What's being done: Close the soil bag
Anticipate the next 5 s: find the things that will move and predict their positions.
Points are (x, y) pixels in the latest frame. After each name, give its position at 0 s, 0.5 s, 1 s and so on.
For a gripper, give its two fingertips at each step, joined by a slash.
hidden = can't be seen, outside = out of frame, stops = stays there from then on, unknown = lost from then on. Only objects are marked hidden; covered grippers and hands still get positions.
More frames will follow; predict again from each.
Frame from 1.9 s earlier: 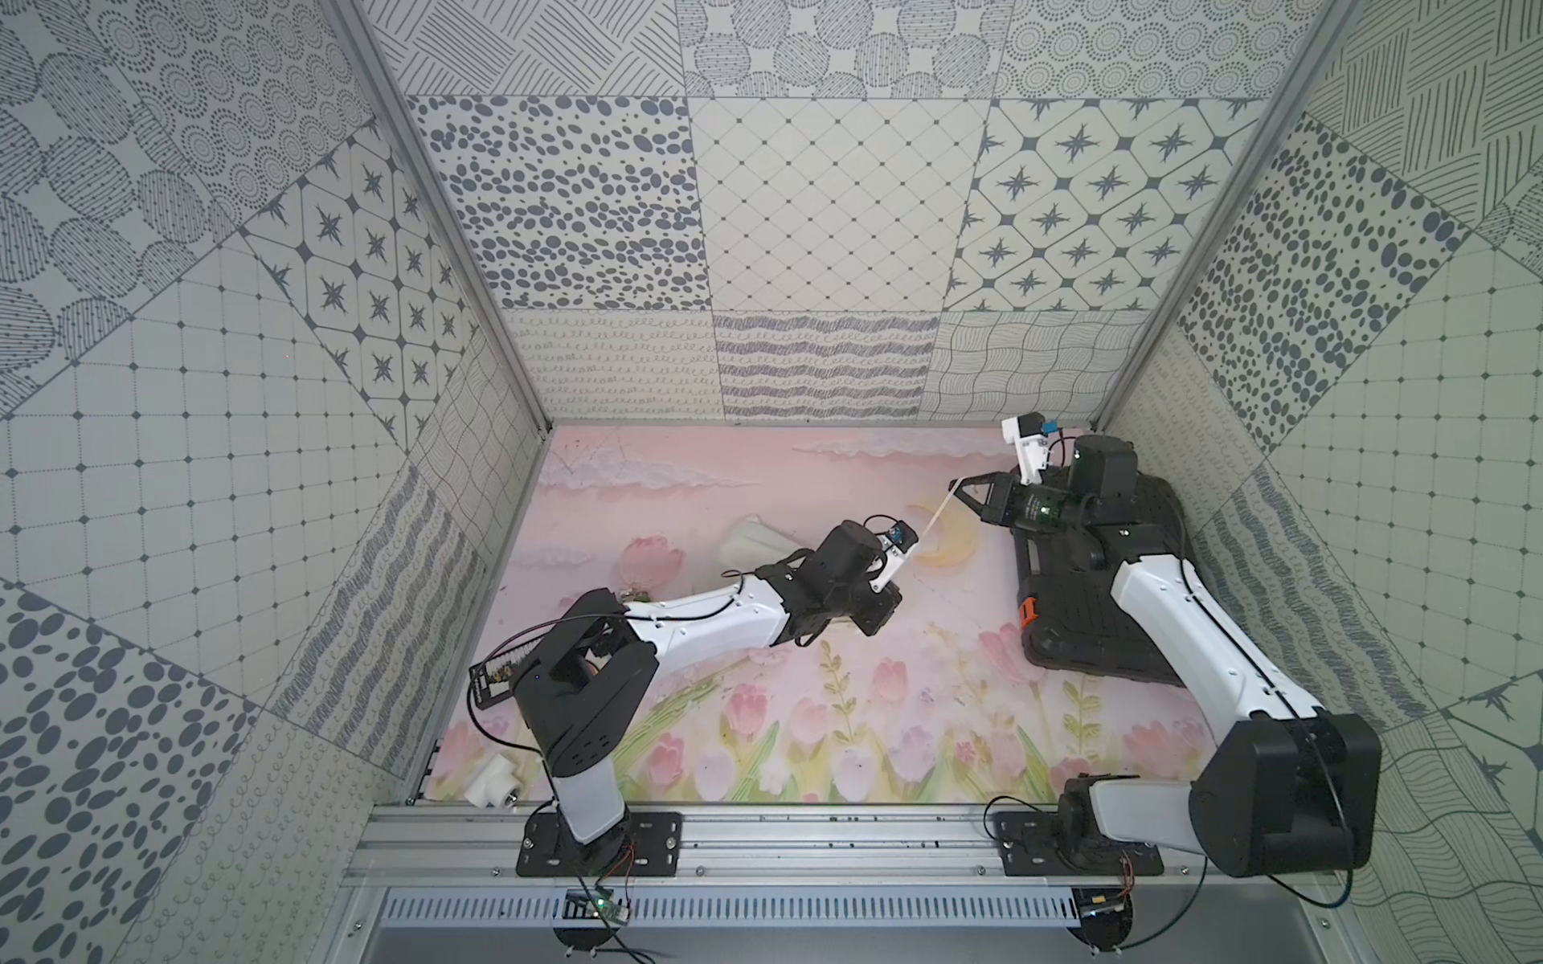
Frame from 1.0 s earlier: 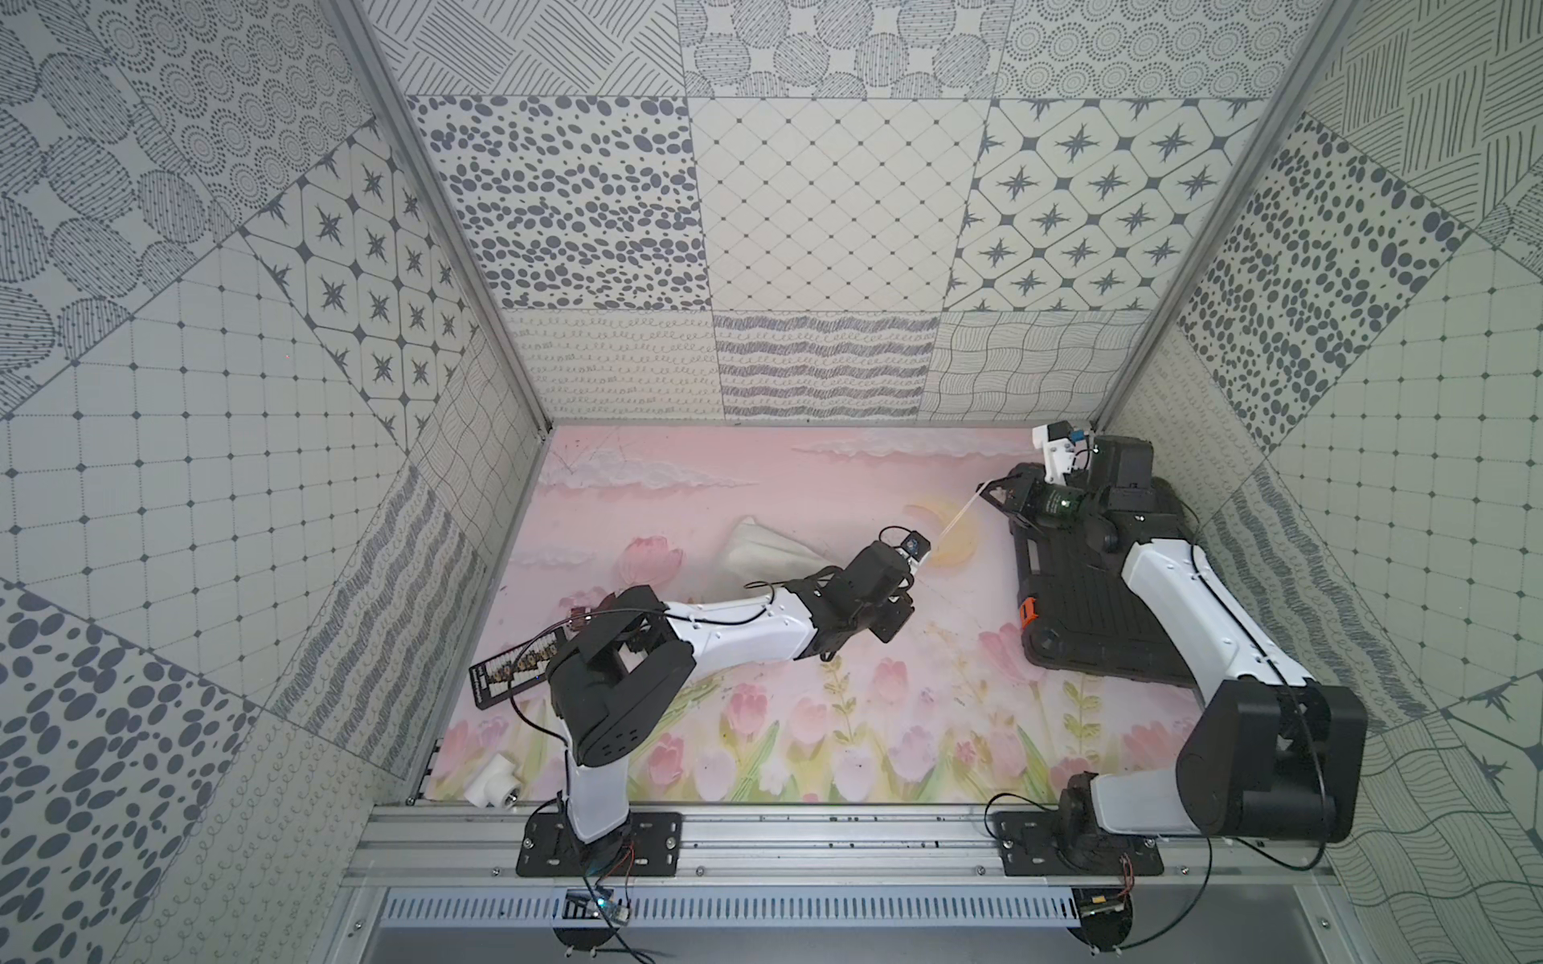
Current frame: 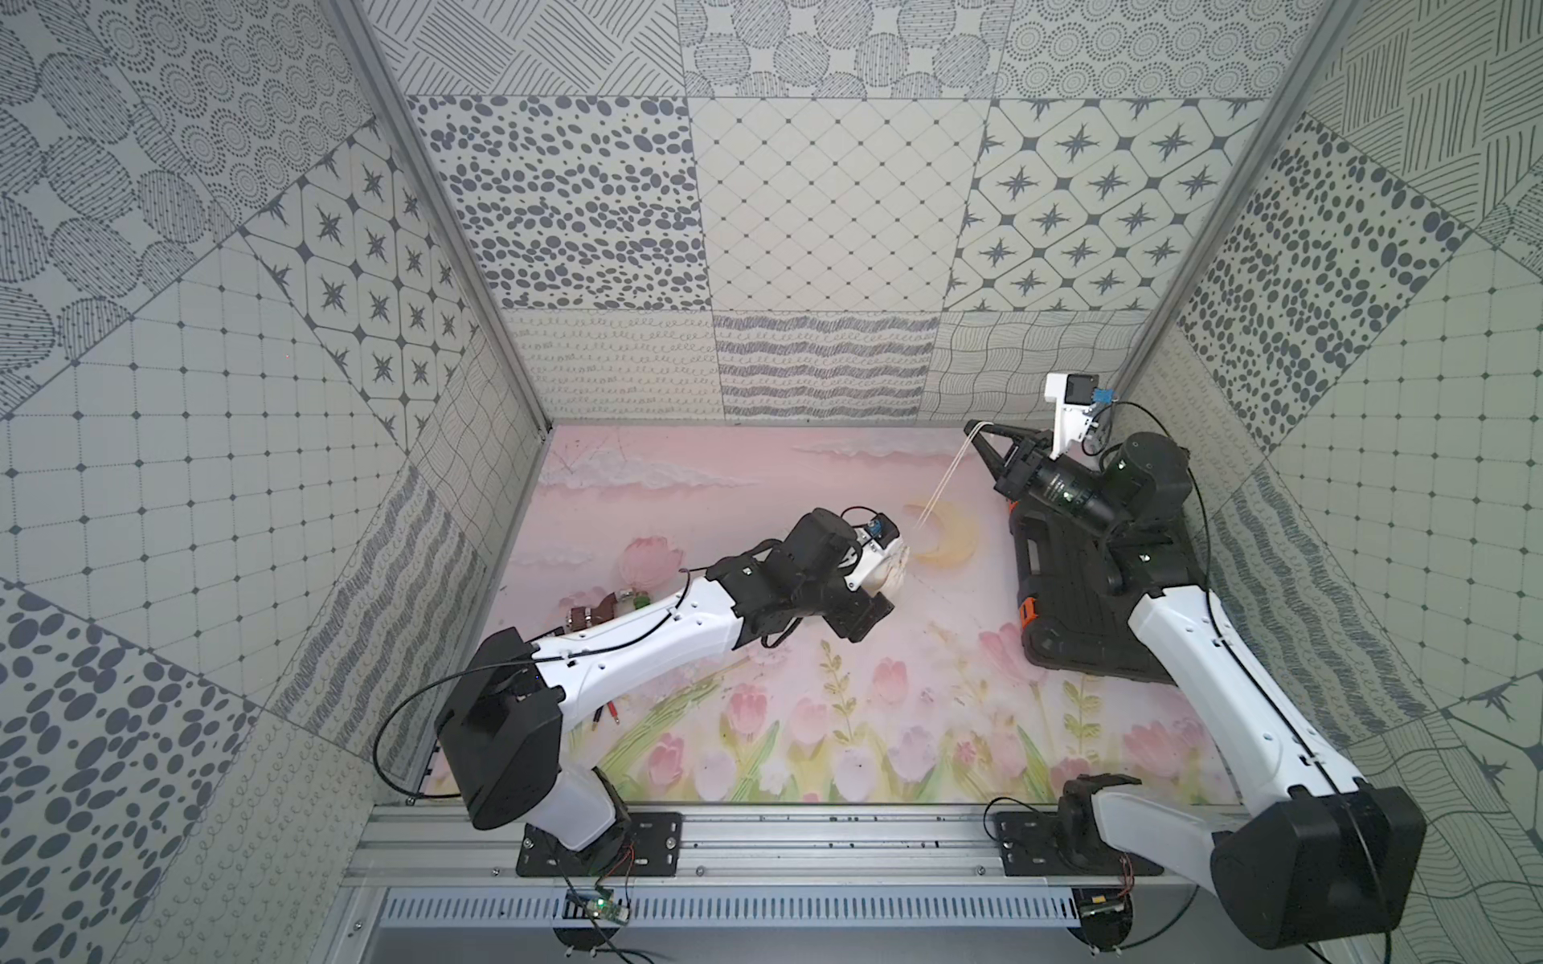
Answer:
cream drawstring soil bag: (810, 578) (825, 578) (827, 581) (844, 590) (839, 593) (835, 591) (829, 588) (824, 585) (793, 580) (763, 582) (762, 586)
robot's left gripper: (858, 567)/(890, 603) (905, 526)/(928, 550) (931, 531)/(939, 539) (935, 577)/(936, 580) (928, 594)/(931, 598) (918, 590)/(922, 595) (910, 580)/(914, 584) (872, 589)/(879, 596) (807, 595)/(808, 596) (733, 570)/(755, 587) (822, 543)/(853, 576)
robot's right gripper: (967, 427)/(967, 427) (961, 431)/(961, 430) (960, 434)/(960, 434) (962, 449)/(962, 449) (976, 470)/(976, 470) (980, 467)/(981, 467) (991, 467)/(992, 467) (1017, 435)/(1017, 435) (1004, 421)/(1004, 421) (947, 454)/(947, 454) (934, 458)/(934, 458)

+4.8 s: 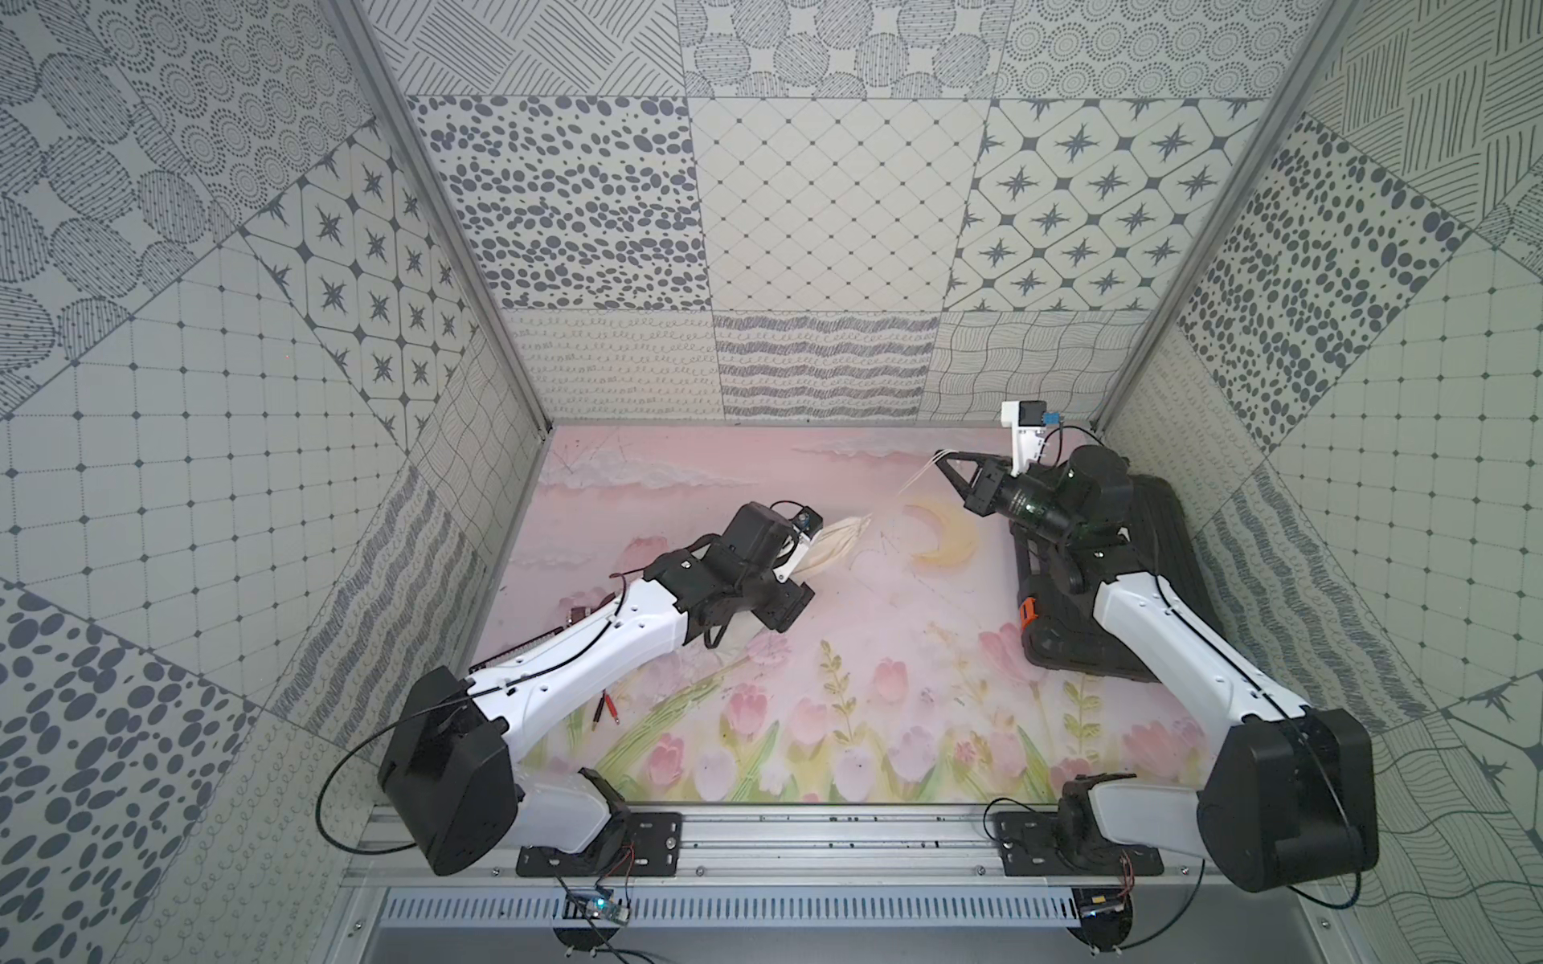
robot's left gripper: (772, 561)/(806, 592) (863, 515)/(890, 542) (864, 498)/(889, 525) (876, 485)/(897, 508) (888, 505)/(888, 505) (895, 560)/(895, 560) (898, 580)/(899, 582) (902, 586)/(902, 586) (900, 588)/(901, 589) (896, 585)/(899, 590) (875, 587)/(880, 594)
robot's right gripper: (935, 458)/(935, 458) (942, 457)/(942, 457) (943, 460)/(943, 460) (942, 460)/(942, 460) (943, 458)/(943, 458) (943, 461)/(943, 461) (959, 474)/(959, 474) (965, 479)/(965, 479) stops

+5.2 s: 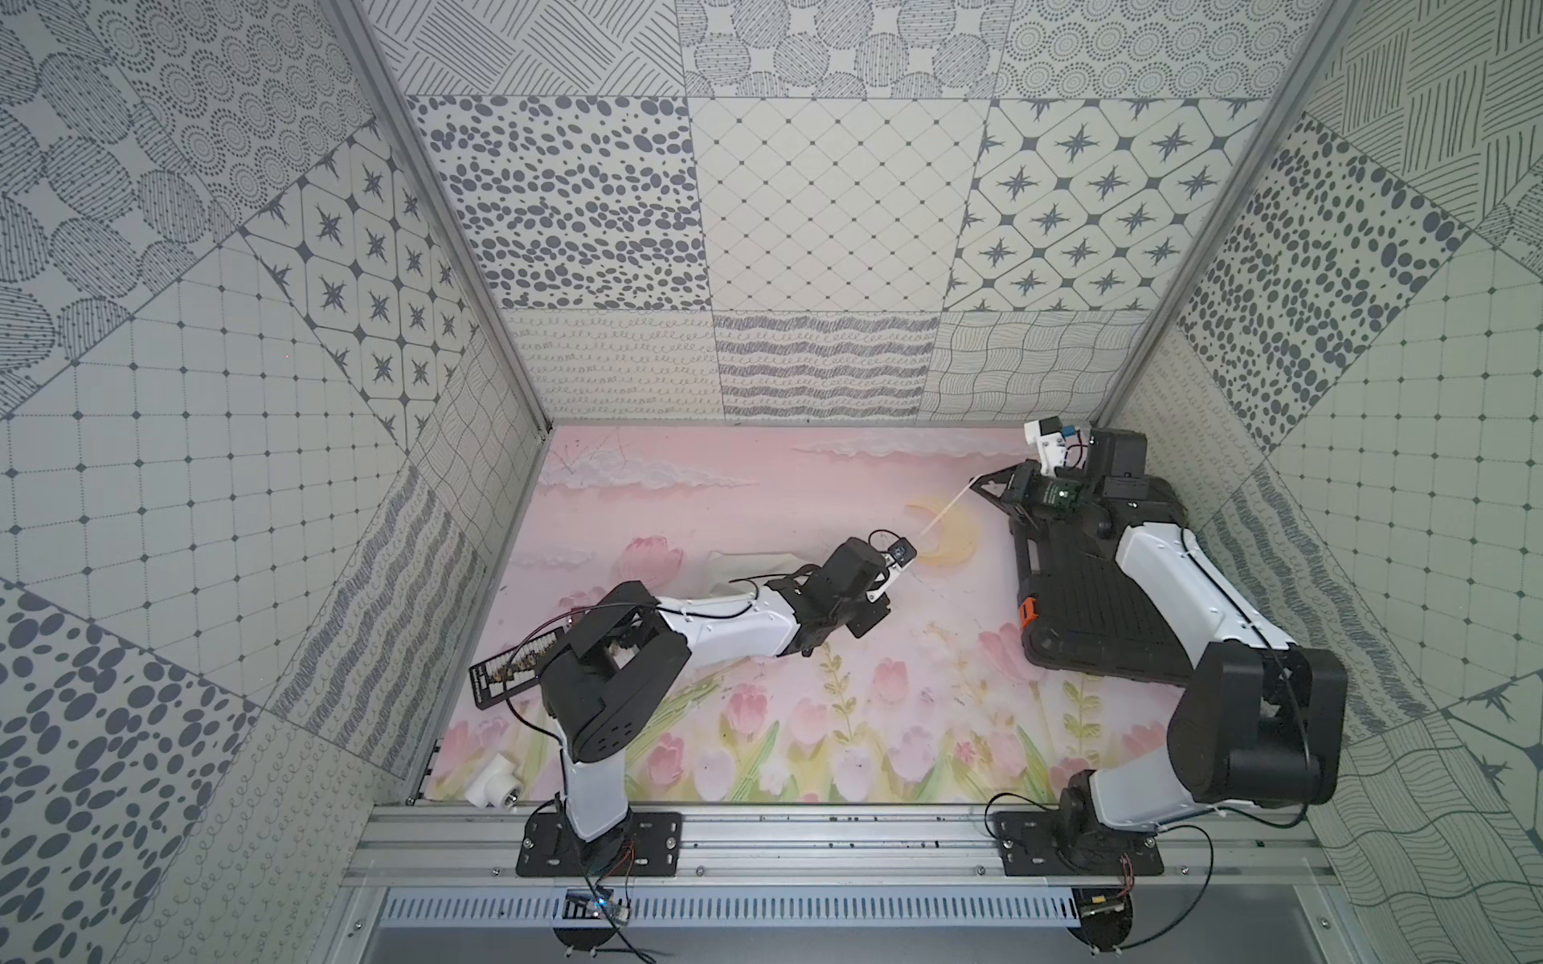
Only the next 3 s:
robot's left gripper: (869, 584)/(874, 591) (817, 630)/(827, 648) (785, 589)/(820, 631) (635, 574)/(695, 577) (617, 597)/(673, 592) (632, 563)/(687, 562) unknown
robot's right gripper: (974, 482)/(974, 482) (940, 542)/(944, 544) (969, 517)/(1015, 520) (1000, 558)/(1057, 565) (1005, 548)/(1060, 555) (987, 538)/(1039, 540) unknown

